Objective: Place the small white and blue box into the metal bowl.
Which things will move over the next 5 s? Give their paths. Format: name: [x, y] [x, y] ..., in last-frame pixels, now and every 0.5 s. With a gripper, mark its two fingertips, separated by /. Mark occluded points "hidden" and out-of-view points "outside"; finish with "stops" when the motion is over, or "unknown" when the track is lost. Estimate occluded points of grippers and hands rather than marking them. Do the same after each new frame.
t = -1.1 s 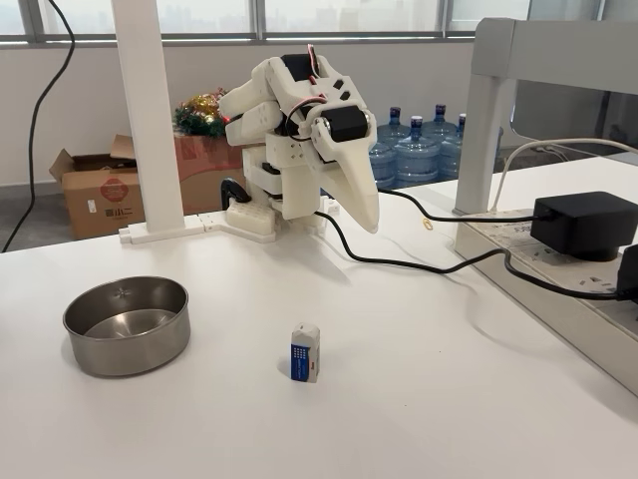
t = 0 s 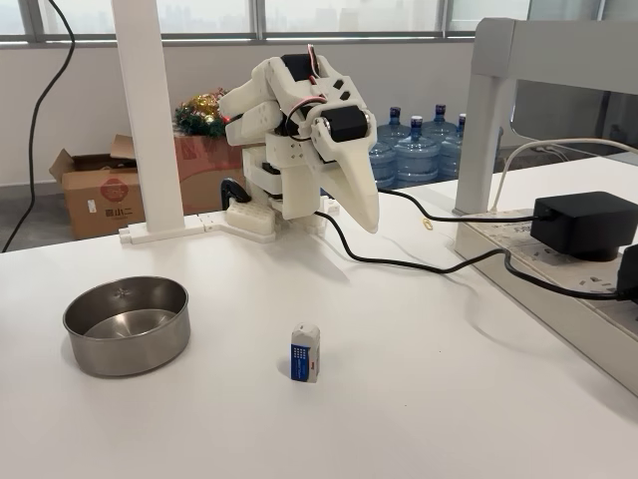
gripper: [377, 233]/[377, 232] [377, 233]/[377, 232] [377, 233]/[377, 232] [373, 234]/[373, 233] [369, 207]/[369, 206] [314, 258]/[313, 258] [310, 286]/[309, 286] [314, 321]/[282, 322] [317, 341]/[268, 343] [333, 354]/[279, 358] [346, 368]/[291, 375]

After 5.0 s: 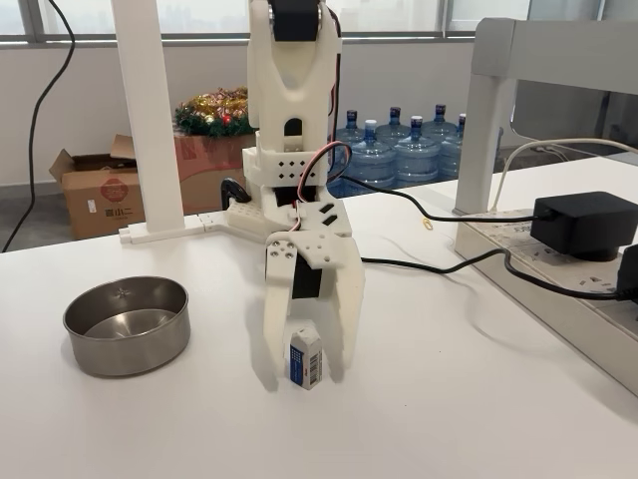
small white and blue box: [306, 358] [300, 347] [294, 336] [196, 252] [145, 253] [138, 307] [138, 320] stops
gripper: [346, 368]/[291, 375] [329, 369]/[305, 371] [310, 353]/[292, 354] [212, 243]/[195, 242] [125, 250]/[112, 247] [163, 258]/[137, 253] [350, 195]/[349, 195] [453, 198]/[453, 197] [395, 227]/[395, 226] stops

